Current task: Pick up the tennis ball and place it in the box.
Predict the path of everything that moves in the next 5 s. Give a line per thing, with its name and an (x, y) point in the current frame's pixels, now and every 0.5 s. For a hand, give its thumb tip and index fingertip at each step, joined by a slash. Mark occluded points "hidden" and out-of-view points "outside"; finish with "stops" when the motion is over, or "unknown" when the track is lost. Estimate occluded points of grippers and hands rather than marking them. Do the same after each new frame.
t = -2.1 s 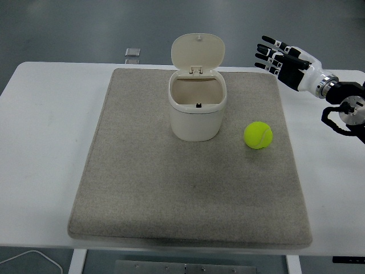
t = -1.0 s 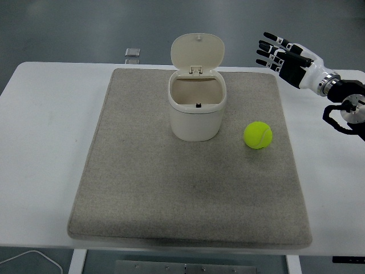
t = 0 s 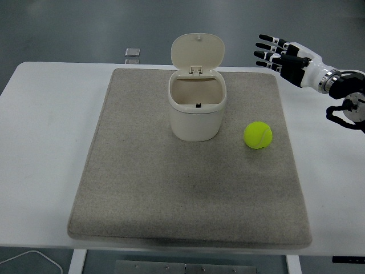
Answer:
yellow tennis ball: (258, 135) (258, 135) (258, 135) (258, 135) (258, 135) (258, 135) (258, 135) (258, 135) (258, 129) (254, 100) (233, 77)
black and white robot hand: (254, 54)/(260, 37) (254, 62)/(259, 39) (259, 89)/(256, 58) (264, 122)/(247, 88) (265, 139)/(245, 106) (265, 148)/(244, 115) (261, 152)/(241, 119) (261, 150)/(244, 127) (260, 144)/(243, 121) (256, 116)/(239, 91) (235, 95)/(216, 68)

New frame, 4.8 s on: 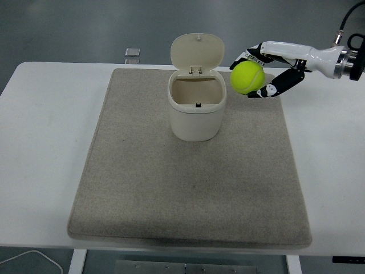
yellow tennis ball: (248, 78) (214, 76) (205, 76) (202, 90) (198, 102) stops
black and white robot hand: (249, 95)/(230, 68) (216, 95)/(196, 67) (206, 94)/(188, 67) (208, 97)/(188, 67) (216, 99)/(194, 65) (239, 86)/(218, 52) (259, 55)/(251, 24) (275, 34)/(275, 8) (283, 27)/(285, 4) (270, 30)/(274, 8) (273, 25)/(278, 6)

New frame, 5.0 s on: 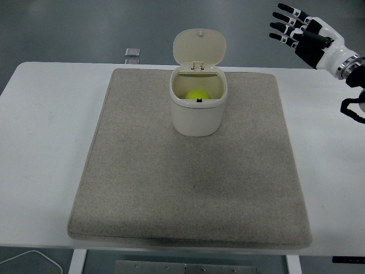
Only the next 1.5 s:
black and white robot hand: (273, 25)/(278, 6) (271, 31)/(277, 12) (269, 34)/(275, 16) (269, 34)/(275, 16)

